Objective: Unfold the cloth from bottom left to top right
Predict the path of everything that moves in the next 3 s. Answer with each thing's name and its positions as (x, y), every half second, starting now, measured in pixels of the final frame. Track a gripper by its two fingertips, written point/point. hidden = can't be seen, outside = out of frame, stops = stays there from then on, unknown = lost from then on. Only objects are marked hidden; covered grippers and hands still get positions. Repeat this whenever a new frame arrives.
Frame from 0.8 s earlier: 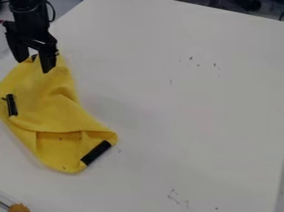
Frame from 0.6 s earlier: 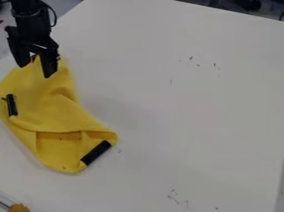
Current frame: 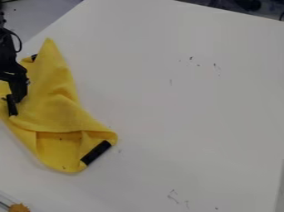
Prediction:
black robot gripper: (0, 94)/(17, 102) (0, 95)/(11, 103) (0, 96)/(15, 104) (1, 99)/(15, 106) (8, 93)/(16, 97) (40, 73)/(44, 75) (87, 56)/(92, 58)

